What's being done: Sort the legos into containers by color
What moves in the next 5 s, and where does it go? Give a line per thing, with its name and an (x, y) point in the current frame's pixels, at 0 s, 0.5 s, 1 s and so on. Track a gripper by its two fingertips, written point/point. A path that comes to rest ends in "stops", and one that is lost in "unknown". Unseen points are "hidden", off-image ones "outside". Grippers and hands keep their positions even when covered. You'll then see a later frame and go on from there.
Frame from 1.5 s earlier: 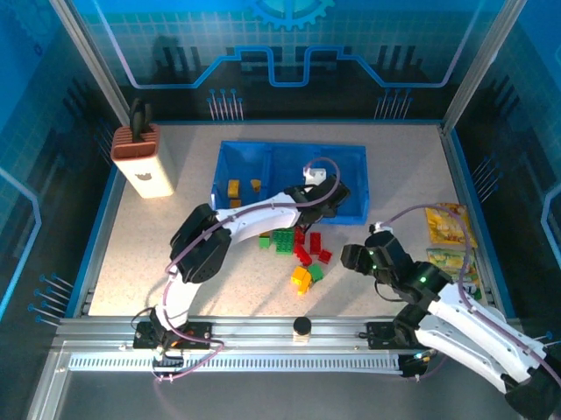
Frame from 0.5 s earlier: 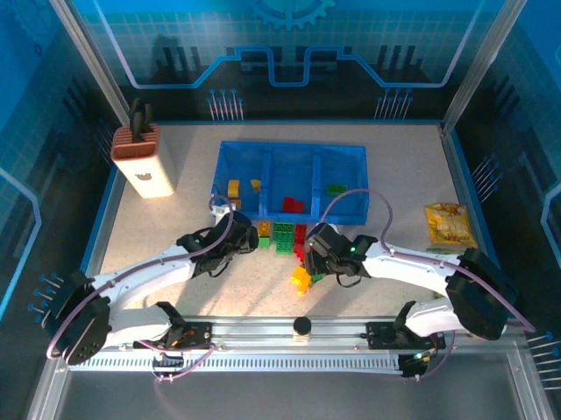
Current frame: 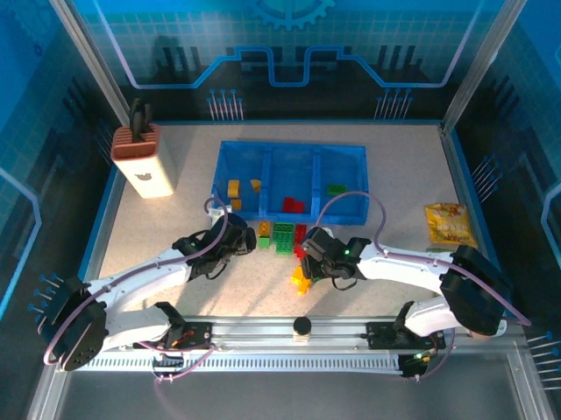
green square brick: (315, 272) hidden hidden hidden hidden hidden (338, 199) stops
robot's left gripper: (227, 239)/(248, 235) (226, 238)/(247, 234) (227, 238)/(248, 234) (227, 238)/(248, 234) (234, 243)/(254, 240) (238, 247)/(258, 244) (250, 243)/(270, 240) (255, 244)/(267, 243) (271, 234)/(279, 234) (317, 201)/(325, 203) (337, 184)/(351, 187)
robot's right gripper: (309, 267)/(325, 265) (317, 273)/(335, 270) (319, 279)/(337, 276) (325, 260)/(334, 259) (340, 204)/(349, 204) (334, 196)/(357, 198) (340, 229)/(361, 232) (343, 235)/(363, 239) (347, 240)/(368, 245) (359, 249)/(380, 256) (362, 252)/(382, 259)

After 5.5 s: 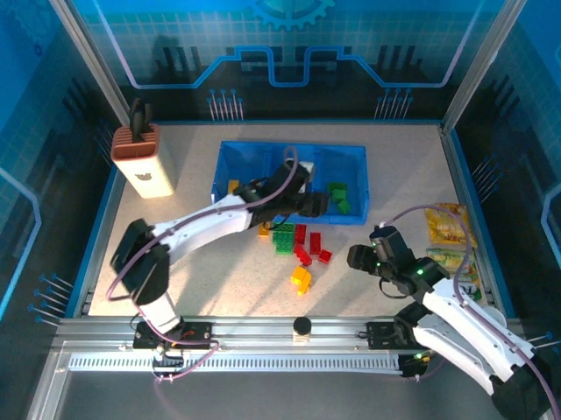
green rectangular brick: (284, 249) hidden hidden hidden hidden hidden hidden (334, 207) stops
robot's left gripper: (302, 198)/(323, 202) (269, 246)/(290, 249) (272, 250)/(293, 254) (274, 249)/(294, 253) (280, 248)/(292, 250) (303, 222)/(316, 225) (342, 195)/(354, 200) (331, 178)/(355, 187) (293, 195)/(319, 203) (247, 235)/(271, 238) (236, 242)/(260, 243)
robot's right gripper: (353, 254)/(374, 259) (342, 257)/(363, 259) (342, 254)/(364, 257) (343, 254)/(364, 257) (344, 255)/(365, 259) (361, 253)/(384, 260) (365, 259)/(387, 266) (365, 261)/(387, 267) (351, 261)/(372, 263) (317, 257)/(333, 254) (301, 256)/(314, 253)

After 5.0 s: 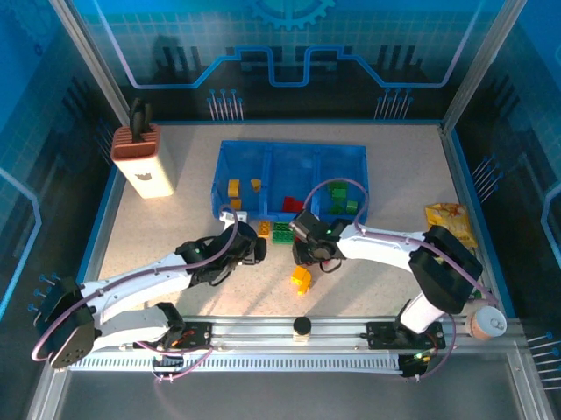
red curved brick: (307, 254) (305, 256) hidden hidden (280, 200) (280, 200) (280, 200) (280, 200) (280, 200) (281, 197) (281, 195)
long red brick: hidden hidden (315, 243) (315, 243) (315, 243) (315, 243) (315, 243) (315, 243) hidden hidden (302, 187)
robot's left gripper: (236, 242)/(260, 244) (233, 243)/(256, 244) (233, 242)/(255, 243) (232, 243)/(254, 243) (230, 245)/(252, 245) (231, 245)/(253, 244) (234, 246)/(256, 245) (234, 246)/(255, 245) (234, 245)/(255, 244) (229, 245)/(250, 244) (227, 249)/(247, 247)
robot's right gripper: (301, 256)/(314, 253) (300, 256)/(305, 255) (293, 241)/(297, 240) (284, 198)/(289, 198) (278, 190)/(295, 188) (303, 224)/(321, 222) (309, 242)/(328, 240) (309, 243)/(320, 242) (304, 236)/(313, 235) (289, 196)/(305, 195) (295, 222)/(311, 219)

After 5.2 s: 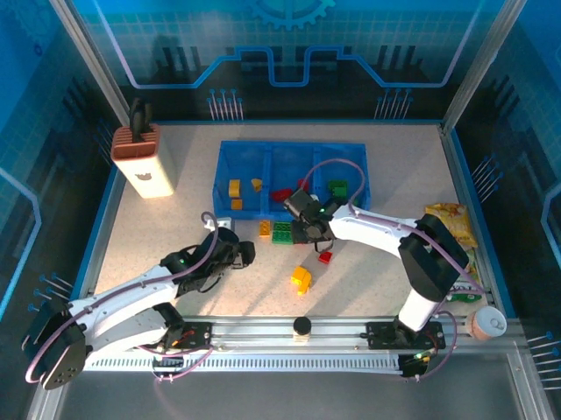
red curved brick: (281, 195) (281, 195) (281, 195) (281, 195) (281, 195) (281, 195) (287, 197) (294, 199) stops
red rectangular brick: (300, 234) (300, 234) hidden hidden hidden hidden hidden hidden (291, 185) stops
robot's right gripper: (299, 235)/(315, 232) (296, 236)/(309, 235) (301, 240)/(313, 240) (299, 241)/(313, 240) (303, 243)/(312, 243) (304, 239)/(312, 238) (290, 201)/(302, 200) (293, 208)/(314, 205) (320, 252)/(342, 250) (316, 261)/(335, 259) (304, 247)/(315, 246)

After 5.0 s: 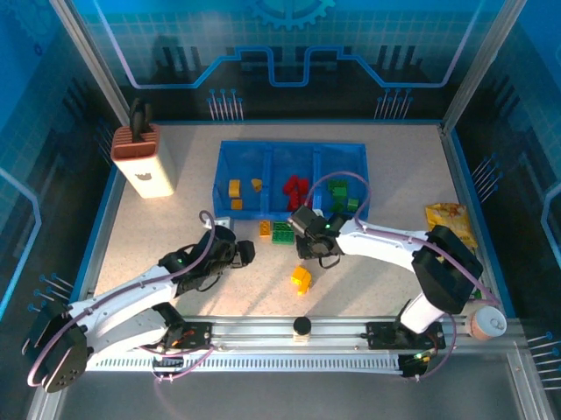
large green brick: (283, 233) (283, 233) (283, 233) (283, 233) (283, 233) (283, 233) (286, 233) (290, 233) (295, 234) stops
robot's left gripper: (230, 249)/(249, 247) (229, 247)/(248, 245) (224, 247)/(245, 245) (236, 249)/(257, 248) (251, 241)/(268, 238) (260, 235)/(272, 233) (261, 234)/(268, 232) (248, 240)/(256, 238) (251, 235)/(269, 235) (258, 235)/(268, 237) (254, 228)/(263, 229)
robot's right gripper: (305, 249)/(316, 248) (290, 197)/(301, 196) (282, 203)/(304, 199) (303, 238)/(324, 236) (314, 252)/(334, 251) (316, 253)/(335, 253) (319, 252)/(339, 252) stops

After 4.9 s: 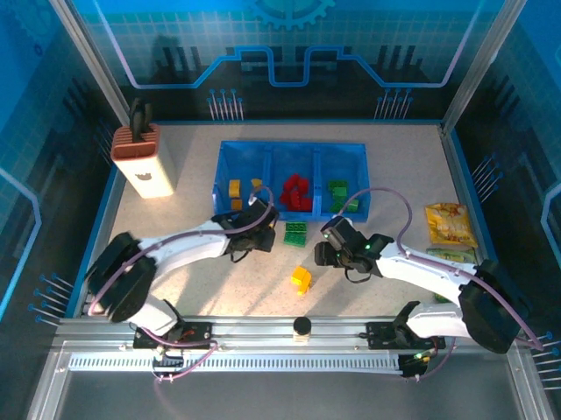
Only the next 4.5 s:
orange-yellow studded brick: (268, 228) hidden (256, 199) stops
yellow square brick: (299, 276) (299, 276) (299, 276) hidden hidden hidden hidden hidden (241, 200) (241, 200)
long yellow brick: (304, 283) (304, 283) (304, 283) (304, 283) (303, 286) (296, 290) stops
robot's left gripper: (259, 235)/(267, 237) (237, 198)/(246, 198) (234, 193)/(251, 192) (224, 199)/(242, 198) (217, 212)/(235, 210) (215, 213)/(232, 210) (208, 219)/(226, 217) (208, 233)/(225, 230) (228, 243)/(247, 245) (270, 262)/(288, 271)
robot's right gripper: (321, 254)/(340, 254) (316, 259)/(335, 258) (305, 268)/(326, 264) (288, 275)/(311, 268) (289, 280)/(308, 273) (279, 272)/(290, 269) (262, 232)/(272, 229) (245, 186)/(256, 183) (250, 191)/(269, 185) (301, 213)/(325, 209)

